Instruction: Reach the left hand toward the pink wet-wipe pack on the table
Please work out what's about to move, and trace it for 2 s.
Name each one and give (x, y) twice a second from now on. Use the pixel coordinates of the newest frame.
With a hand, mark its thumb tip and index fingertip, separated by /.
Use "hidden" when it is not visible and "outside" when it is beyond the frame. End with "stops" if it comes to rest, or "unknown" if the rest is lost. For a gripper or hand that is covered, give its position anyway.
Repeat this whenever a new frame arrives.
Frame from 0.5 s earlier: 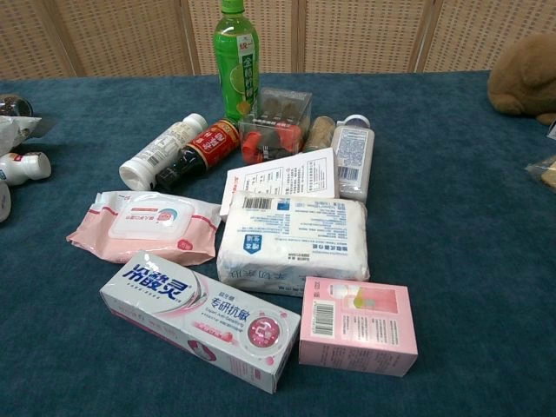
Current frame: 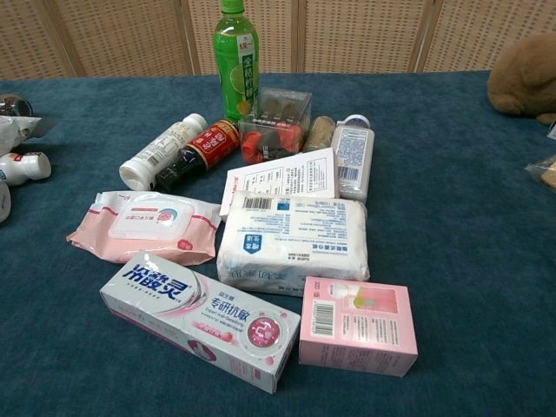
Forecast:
left robot hand: outside outside (87, 238)/(143, 160) (116, 262)/(166, 185) (135, 255)/(181, 195)

